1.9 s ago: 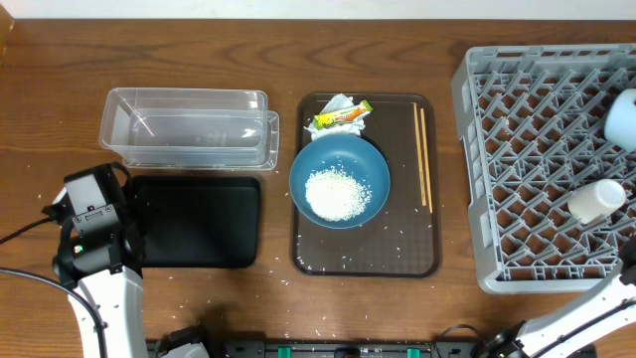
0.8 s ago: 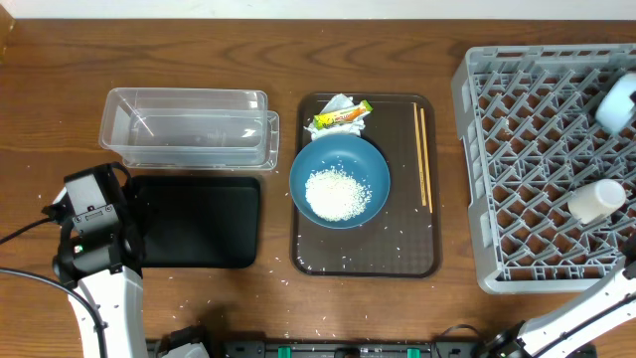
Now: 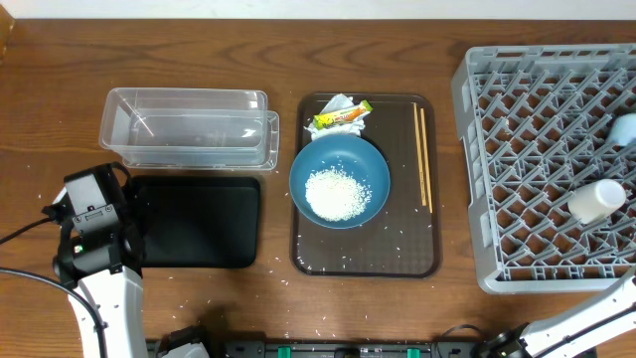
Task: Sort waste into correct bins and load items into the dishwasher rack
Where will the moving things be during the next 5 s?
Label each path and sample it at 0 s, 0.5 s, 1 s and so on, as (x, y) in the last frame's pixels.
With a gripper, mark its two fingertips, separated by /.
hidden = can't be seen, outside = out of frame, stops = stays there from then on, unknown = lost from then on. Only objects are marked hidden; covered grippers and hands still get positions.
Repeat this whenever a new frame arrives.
light blue bowl: (628, 130) (622, 144) (620, 150) (619, 150) (620, 150) (620, 150) (620, 150) (620, 150) (619, 154) stops
robot's right gripper: outside outside outside outside outside outside outside outside outside outside (584, 74)/(613, 101)

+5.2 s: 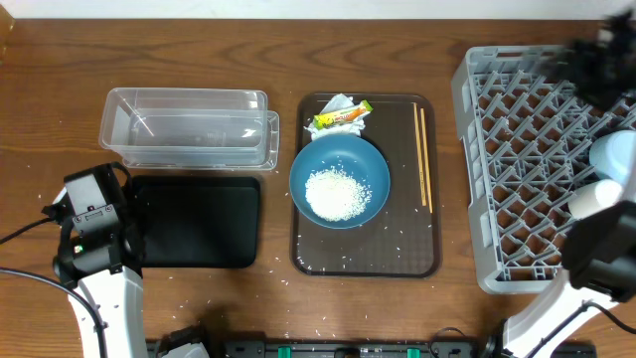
wooden chopstick: (419, 154) (419, 154) (419, 154) (419, 154) (419, 154) (419, 154) (419, 154) (419, 154) (418, 155) (430, 141) (482, 104)
robot's right gripper: (529, 66)/(564, 87) (421, 72)/(462, 70) (413, 94)/(430, 92) (403, 123)/(420, 121) (410, 124)/(426, 123) (406, 126)/(420, 125) (410, 131)/(423, 130) (409, 140)/(421, 139) (416, 142)/(416, 142) (414, 123)/(414, 123) (499, 90)/(499, 90)

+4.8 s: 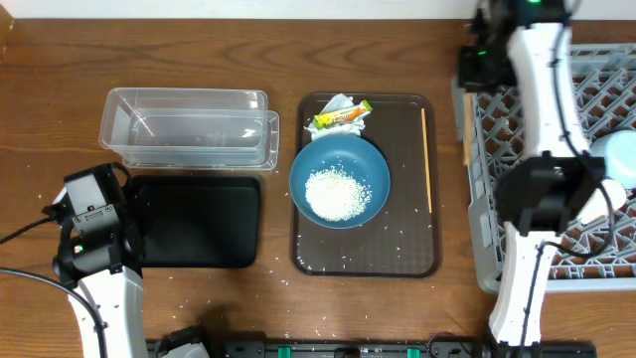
wooden chopstick: (468, 105) (509, 102) (495, 117) (481, 129) (469, 132) (467, 132) (468, 132) (473, 132) (478, 131) (484, 130) (485, 130)
robot's right gripper: (474, 90)/(474, 90) (506, 88)/(506, 88) (486, 102)/(490, 102) (475, 112)/(485, 113) (448, 104)/(463, 103) (447, 91)/(471, 90) (452, 103)/(458, 103) (469, 98)/(471, 98) (469, 99)/(483, 100) (472, 96)/(476, 96) (472, 97)/(476, 96)

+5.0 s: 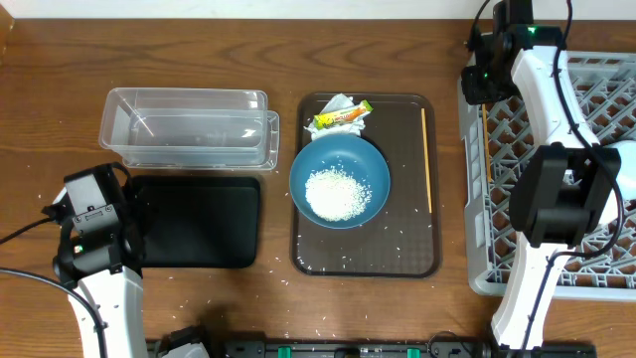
robot's right gripper: (472, 97)/(476, 96) (469, 97)/(474, 96) (455, 97)/(477, 94) (466, 67)/(504, 68) (431, 108)/(440, 108) (413, 137)/(427, 137) (412, 143)/(429, 142) (410, 134)/(427, 134) (411, 132)/(428, 132) (412, 139)/(423, 138) (419, 142)/(419, 142)

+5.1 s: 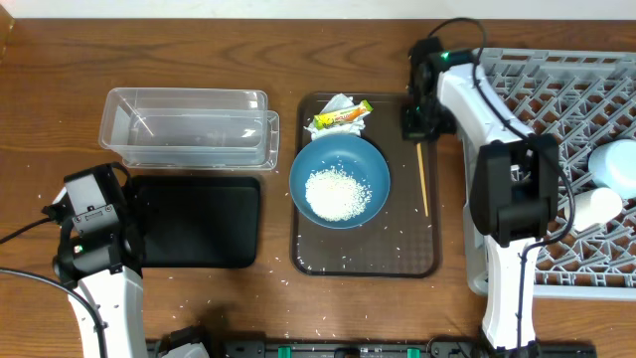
wooden chopstick: (421, 163) (479, 109) (495, 116) (487, 127) (489, 129) (490, 128) (489, 128) (489, 129) (489, 128) (487, 126) (485, 123)
robot's right gripper: (421, 137)/(421, 137) (494, 77)/(494, 77) (497, 88)/(498, 88) (476, 109)/(498, 112) (472, 104)/(502, 110) (493, 90)/(508, 93) (488, 98)/(501, 101) (488, 107)/(495, 108) (489, 107)/(494, 107) (491, 104)/(494, 105) (486, 98)/(490, 98)

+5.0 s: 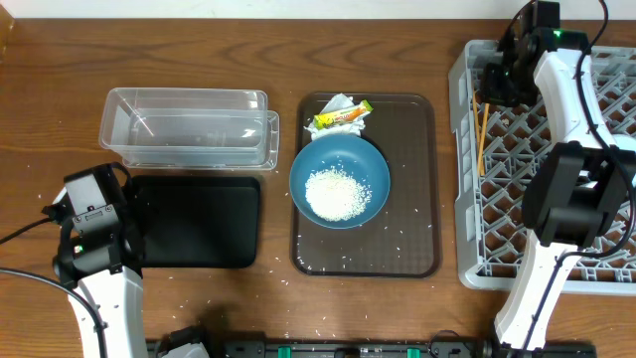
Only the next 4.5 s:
robot's right gripper: (486, 98)/(490, 98) (474, 80)/(499, 85) (472, 91)/(488, 95) (473, 93)/(494, 98) (498, 125)/(523, 128) (582, 138)/outside outside outside stops

